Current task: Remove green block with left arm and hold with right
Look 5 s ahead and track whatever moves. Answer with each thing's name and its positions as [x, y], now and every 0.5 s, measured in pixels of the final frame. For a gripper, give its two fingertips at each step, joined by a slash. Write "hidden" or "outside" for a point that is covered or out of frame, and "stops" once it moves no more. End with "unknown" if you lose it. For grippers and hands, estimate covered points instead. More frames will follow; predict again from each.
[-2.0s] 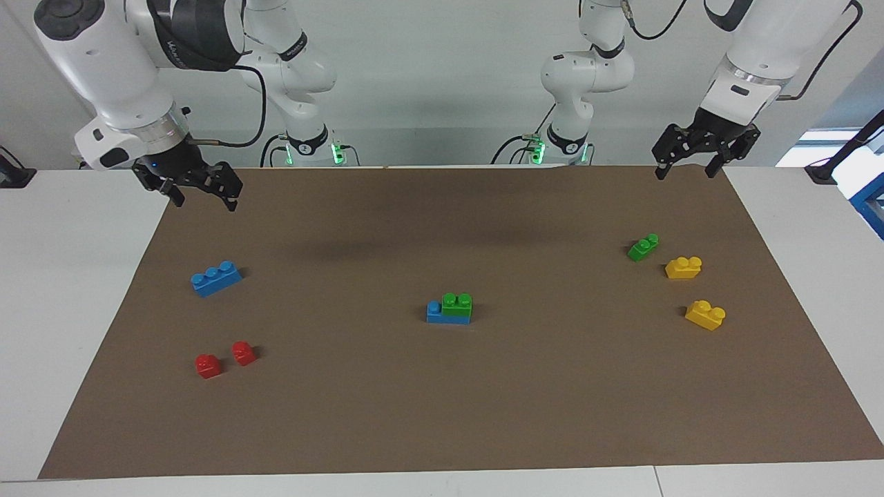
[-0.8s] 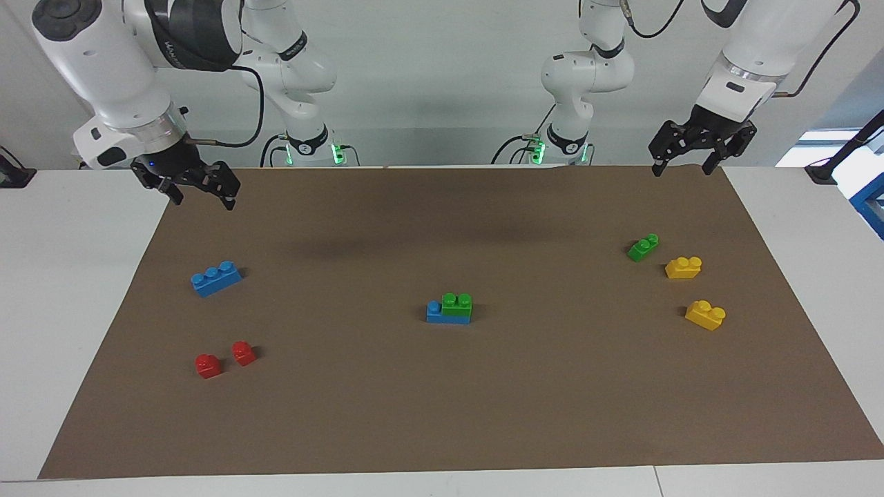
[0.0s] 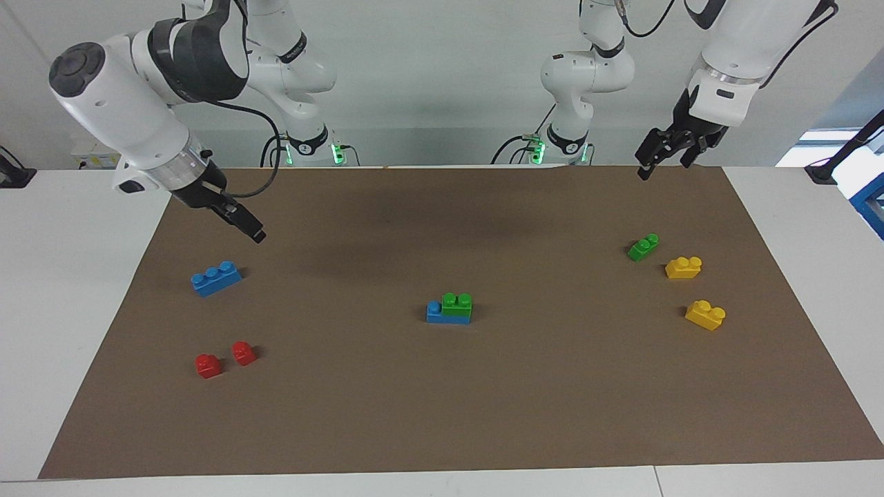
robot's left gripper: [645, 176]/[684, 165] [581, 191]/[600, 167] [537, 209]/[541, 180] [504, 239]/[503, 207] [489, 269]/[482, 234] [480, 301]/[472, 265] [476, 313]/[467, 278] [472, 317]/[462, 282] [463, 314]/[455, 281] stops
robot's right gripper: [230, 218]/[259, 237] [298, 237]/[311, 267] [355, 259]/[360, 295] [385, 275]/[389, 311] [398, 292]/[401, 327] [419, 294]/[423, 328] [427, 295]/[432, 329] [433, 299]/[439, 332] [435, 301]/[440, 334] [437, 307]/[440, 331] [443, 312]/[445, 323]

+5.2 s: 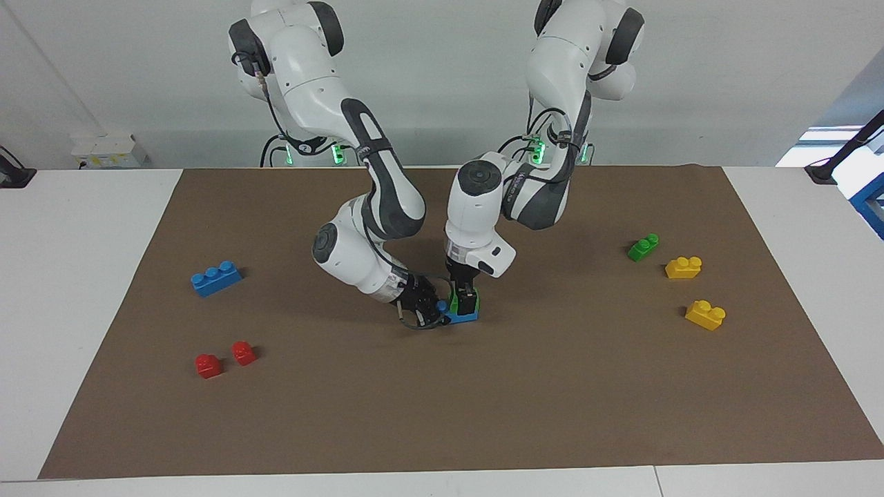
green block: [464, 302] [464, 300] [464, 299] [479, 285] [518, 270] [596, 279] [637, 286] [638, 297] [640, 300] stops
long blue block: [456, 312] [456, 311] [456, 311] [455, 312] [437, 313] [364, 309] [286, 298] [261, 294] [262, 298] stops
robot's left gripper: [462, 314]/[454, 283] [464, 313]/[456, 283] [466, 310]/[464, 298] [481, 299]/[478, 287] [528, 277]/[528, 264] [602, 290]/[603, 278] [641, 297]/[644, 287] [638, 309]/[642, 299] [642, 313]/[646, 303] [644, 314]/[649, 305] [645, 320]/[657, 295]
robot's right gripper: [445, 311]/[447, 322] [444, 311]/[447, 323] [444, 311]/[447, 323] [444, 312]/[446, 324] [428, 315]/[431, 327] [352, 314]/[356, 326] [276, 304]/[281, 313] [249, 301]/[254, 309] [249, 309]/[254, 317] stops

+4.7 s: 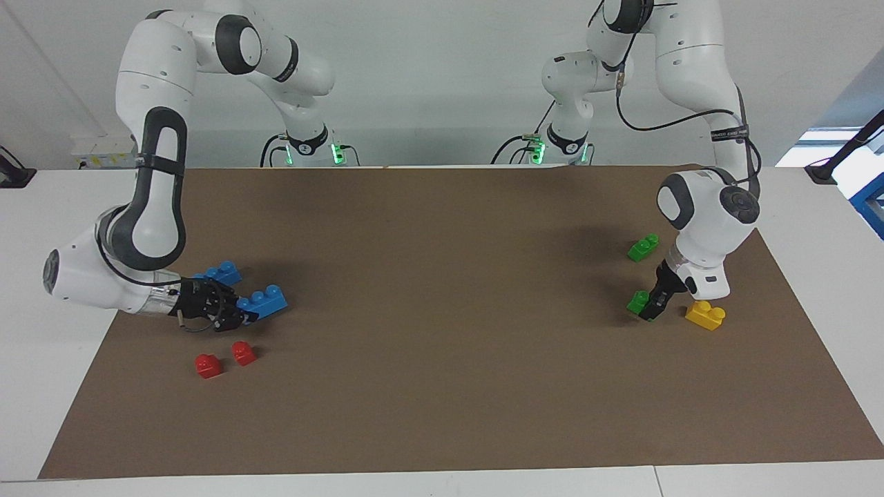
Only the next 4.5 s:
robot's left gripper: [645, 318]/[653, 300] [651, 316]/[664, 290] [670, 288]/[689, 264] [682, 247]/[721, 237] [664, 192]/[710, 188] [666, 186]/[713, 183] [663, 181]/[708, 178] stops
robot's right gripper: [252, 308]/[256, 318] [255, 306]/[259, 317] [256, 306]/[259, 316] [256, 307]/[260, 318] [252, 305]/[259, 322] [236, 297]/[248, 324] [217, 281]/[237, 305] [190, 249]/[230, 259] [176, 204]/[224, 204] [177, 193]/[228, 193]

